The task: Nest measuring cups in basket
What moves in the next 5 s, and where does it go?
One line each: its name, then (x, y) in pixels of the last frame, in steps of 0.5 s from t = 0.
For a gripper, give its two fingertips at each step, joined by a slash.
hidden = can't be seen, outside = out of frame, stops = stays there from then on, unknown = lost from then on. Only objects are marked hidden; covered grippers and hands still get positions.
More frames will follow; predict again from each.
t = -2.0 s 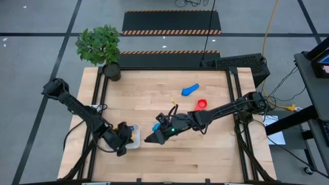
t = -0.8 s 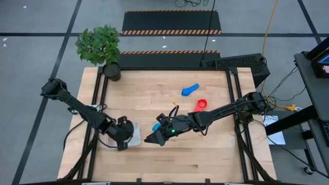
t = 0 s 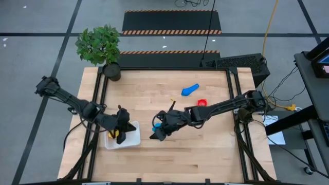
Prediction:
light blue measuring cup: (162, 128) (162, 128) (162, 128) (162, 128) (162, 128) (162, 128) (162, 128) (162, 128) (161, 119) (158, 104) (157, 85)
robot's left gripper: (136, 129)/(136, 130) (138, 123)/(138, 123) (139, 114)/(140, 115) (140, 112)/(140, 113) (136, 120)/(137, 121) (133, 131)/(133, 132) (131, 136)/(131, 137) (133, 131)/(133, 131) (130, 125)/(131, 126) (132, 119)/(132, 120) (122, 87)/(123, 88)
robot's right gripper: (149, 138)/(153, 135) (160, 140)/(163, 137) (172, 133)/(175, 128) (172, 128)/(175, 125) (170, 125)/(175, 122) (171, 130)/(176, 129) (171, 130)/(175, 129) (171, 129)/(174, 129) (170, 126)/(170, 126) (165, 113)/(165, 113) (168, 85)/(168, 85)

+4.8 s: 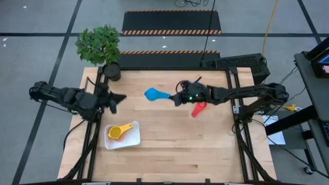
light blue measuring cup: (157, 95) (157, 71) (155, 56) (151, 71) (147, 79) (142, 85) (140, 87) (138, 89) (138, 90) (138, 88) (138, 94)
robot's left gripper: (127, 97)/(127, 97) (120, 81)/(120, 82) (122, 81)/(122, 81) (123, 83)/(123, 83) (125, 89)/(123, 86) (129, 96)/(127, 90) (129, 91)/(127, 86) (129, 90)/(127, 85) (129, 92)/(127, 88) stops
robot's right gripper: (168, 98)/(168, 98) (169, 64)/(169, 64) (171, 55)/(171, 55) (165, 73)/(165, 73) (166, 76)/(166, 76) (155, 80)/(155, 80) (153, 80)/(153, 80) (150, 84)/(150, 84) (150, 84)/(150, 84) (151, 83)/(151, 83) (151, 89)/(151, 89)

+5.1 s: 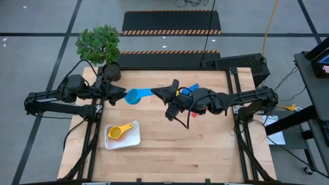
light blue measuring cup: (138, 95) (138, 92) (139, 92) (139, 91) (139, 91) (140, 89) (136, 89) (130, 96) (130, 102) (132, 118) (126, 134)
robot's left gripper: (129, 94)/(126, 90) (128, 95)/(126, 91) (128, 95)/(127, 93) (128, 95)/(127, 94) (127, 93)/(126, 92) (128, 93)/(127, 93) (124, 90)/(124, 90) (118, 97)/(118, 97) (119, 104)/(119, 104) (122, 119)/(122, 119) (116, 133)/(116, 133)
robot's right gripper: (151, 89)/(151, 89) (151, 88)/(151, 88) (152, 87)/(152, 87) (152, 87)/(152, 87) (152, 87)/(152, 87) (153, 86)/(153, 85) (157, 90)/(160, 83) (169, 99)/(176, 91) (182, 98)/(191, 93) (182, 95)/(191, 90) (181, 89)/(191, 84)

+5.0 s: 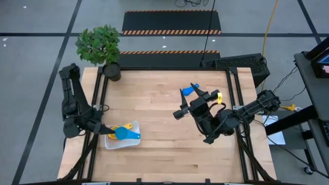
light blue measuring cup: (126, 134) (121, 134) (122, 127) (120, 128) (118, 134) (120, 132) (121, 132) (120, 135) stops
robot's left gripper: (116, 133)/(116, 133) (111, 132)/(111, 132) (114, 128)/(114, 128) (109, 129)/(109, 129) (110, 128)/(110, 128) (111, 130)/(111, 130) (112, 131)/(112, 132) (112, 135)/(112, 135) (109, 137)/(110, 138) (108, 135)/(109, 137) (106, 137)/(107, 139)
robot's right gripper: (181, 89)/(191, 84) (181, 94)/(191, 89) (182, 99)/(192, 93) (182, 95)/(191, 89) (181, 98)/(190, 93) (181, 100)/(190, 95) (181, 100)/(190, 94) (181, 100)/(190, 94) (181, 100)/(190, 94) (181, 101)/(191, 95) (180, 91)/(189, 86)

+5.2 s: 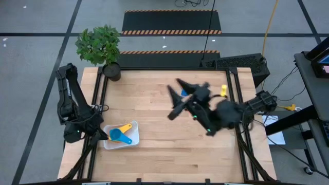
robot's left gripper: (108, 136)/(108, 139) (108, 139)/(109, 142) (115, 131)/(116, 133) (117, 124)/(119, 125) (116, 125)/(118, 126) (116, 145)/(115, 145) (121, 143)/(121, 144) (122, 142)/(122, 142) (126, 138)/(126, 138) (126, 132)/(126, 133) (130, 134)/(130, 134)
robot's right gripper: (169, 85)/(177, 79) (123, 120)/(126, 114) (124, 128)/(126, 124) (122, 140)/(123, 138) (122, 135)/(122, 135) (124, 127)/(124, 127) (142, 131)/(142, 131) (139, 129)/(139, 129) (139, 127)/(139, 127) (140, 130)/(140, 130) (148, 123)/(148, 123)

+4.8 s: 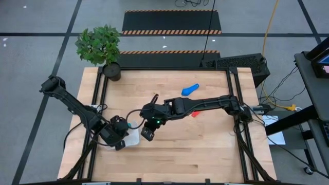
red measuring cup: (199, 107) (199, 107) (199, 107) (199, 107) (199, 107) (199, 107) hidden hidden hidden hidden (202, 98)
robot's left gripper: (128, 134)/(128, 134) (131, 132)/(132, 133) (136, 132)/(137, 133) (139, 122)/(139, 122) (140, 121)/(140, 121) (141, 117)/(142, 117) (143, 112)/(144, 112) (145, 119)/(145, 120) (142, 127)/(142, 127) (141, 126)/(141, 127) (143, 120)/(143, 120)
robot's right gripper: (142, 129)/(143, 129) (166, 112)/(166, 112) (181, 104)/(181, 103) (192, 116)/(197, 114) (194, 120)/(201, 122) (196, 113)/(202, 114) (192, 110)/(198, 110) (193, 106)/(195, 107) (197, 106)/(199, 107) (199, 108)/(201, 108) (195, 104)/(197, 105)

